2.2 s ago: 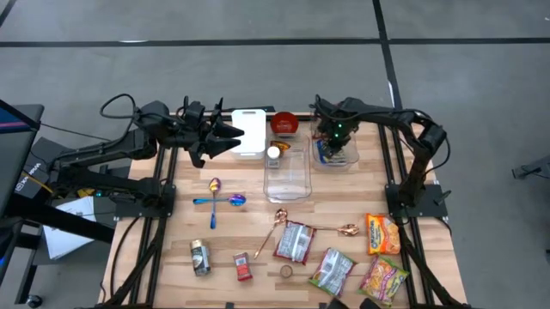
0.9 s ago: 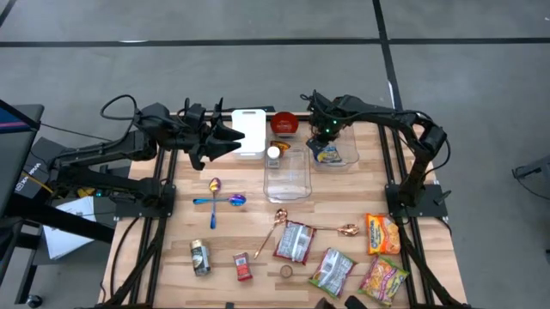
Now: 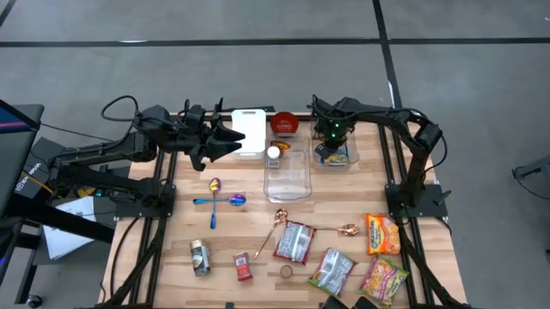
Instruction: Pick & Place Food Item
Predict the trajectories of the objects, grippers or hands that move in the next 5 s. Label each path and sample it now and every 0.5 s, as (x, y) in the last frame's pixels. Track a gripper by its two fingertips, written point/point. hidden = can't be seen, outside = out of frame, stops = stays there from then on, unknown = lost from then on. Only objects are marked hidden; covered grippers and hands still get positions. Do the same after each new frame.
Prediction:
robot's right gripper: (330, 153)/(333, 150) (326, 143)/(329, 140) (319, 141)/(322, 138) (328, 136)/(331, 133) (357, 165)/(358, 161) (380, 199)/(380, 195) (379, 214)/(378, 206) (373, 216)/(374, 207) (375, 218)/(376, 209) (373, 221)/(374, 212) (373, 222)/(374, 214)

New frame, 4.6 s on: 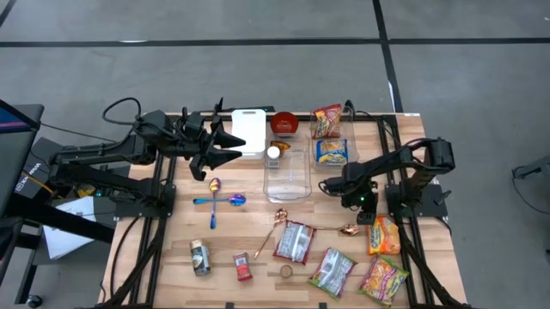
orange ramen packet: (383, 234) (384, 235) (385, 236) (374, 228) (347, 214) (327, 174) (328, 146) (332, 145) stops
robot's left gripper: (246, 143)/(243, 153) (246, 143)/(243, 153) (246, 143)/(243, 153) (246, 142)/(243, 152) (246, 139)/(242, 149) (246, 139)/(242, 149) (246, 139)/(243, 149) (246, 139)/(243, 149) (253, 141)/(251, 151) (262, 144)/(259, 154) (261, 144)/(258, 153)
robot's right gripper: (373, 222)/(374, 213) (373, 222)/(374, 216) (377, 223)/(377, 223) (370, 217)/(370, 217) (351, 209)/(351, 209) (334, 162)/(334, 162) (332, 134)/(332, 134) (338, 132)/(338, 132) (336, 139)/(336, 139) (340, 133)/(340, 140) (343, 119)/(342, 126)

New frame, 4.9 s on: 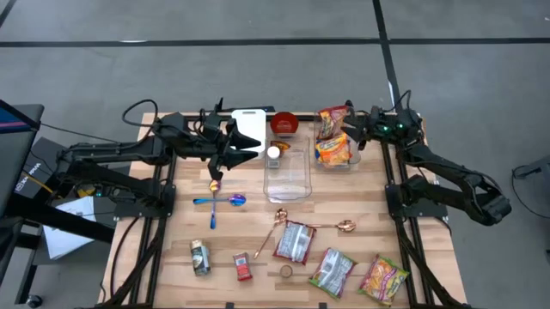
robot's left gripper: (261, 144)/(258, 154) (261, 144)/(258, 153) (261, 144)/(258, 153) (261, 143)/(258, 153) (261, 144)/(258, 153) (261, 145)/(257, 155) (261, 145)/(258, 154) (260, 154)/(260, 162) (225, 221)/(222, 231) (194, 227)/(204, 240) (186, 258)/(206, 260)
robot's right gripper: (343, 119)/(340, 126) (355, 127)/(355, 127) (371, 136)/(371, 136) (364, 143)/(364, 143) (355, 142)/(355, 142) (353, 141)/(353, 141) (363, 138)/(363, 138) (355, 152)/(355, 152) (357, 149)/(357, 149) stops

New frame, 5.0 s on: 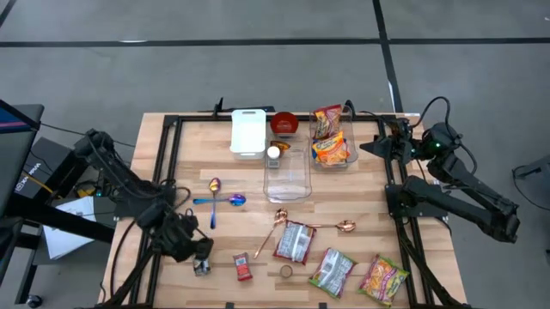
spice jar with gold lid: (200, 257) hidden hidden hidden (205, 239) (223, 210) (237, 183) (238, 180) (240, 181) stops
robot's left gripper: (186, 258)/(206, 260) (186, 265)/(207, 268) (191, 263)/(211, 266) (188, 262)/(202, 268) (189, 248)/(199, 259) (219, 209)/(225, 222) (231, 184)/(237, 198) (231, 182)/(238, 196) (233, 184)/(239, 197) (236, 185)/(242, 199) (237, 186)/(242, 200)
robot's right gripper: (359, 146)/(359, 146) (359, 145)/(359, 145) (359, 145)/(359, 145) (359, 145)/(359, 145) (362, 143)/(362, 143) (342, 134)/(339, 130) (294, 146)/(289, 132) (262, 164)/(257, 149) (254, 175)/(248, 158) (253, 181)/(246, 158) (250, 190)/(242, 167)

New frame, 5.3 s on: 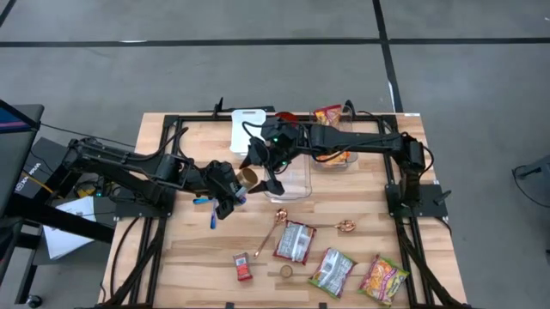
spice jar with gold lid: (242, 185) (242, 185) (254, 178) (267, 171) (283, 161) (297, 152) stops
robot's left gripper: (237, 186)/(242, 200) (238, 186)/(243, 200) (236, 185)/(243, 203) (212, 189)/(220, 207) (209, 189)/(217, 205) (213, 191)/(221, 206) stops
robot's right gripper: (249, 192)/(241, 169) (248, 188)/(242, 172) (248, 188)/(244, 173) (264, 176)/(261, 161) (294, 158)/(293, 144) (298, 157)/(299, 144) (296, 158)/(297, 145) (297, 151)/(298, 138) (295, 150)/(296, 137) stops

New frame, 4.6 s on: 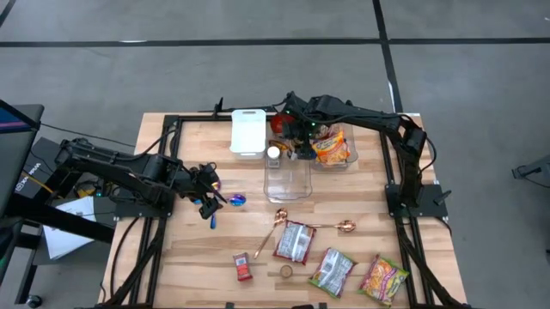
robot's left gripper: (214, 192)/(222, 206) (214, 192)/(223, 206) (214, 193)/(223, 208) (215, 194)/(223, 208) (215, 194)/(223, 209) (215, 195)/(223, 209) (215, 194)/(223, 209) (228, 194)/(232, 209) (244, 170)/(247, 186) (237, 136)/(241, 155) (230, 166)/(231, 184)
robot's right gripper: (295, 151)/(294, 138) (299, 151)/(297, 138) (300, 153)/(296, 140) (300, 153)/(292, 141) (299, 153)/(293, 140) (296, 151)/(289, 134) (294, 141)/(292, 123) (297, 162)/(295, 152) (296, 161)/(294, 147) (310, 159)/(313, 143) (339, 151)/(344, 132)

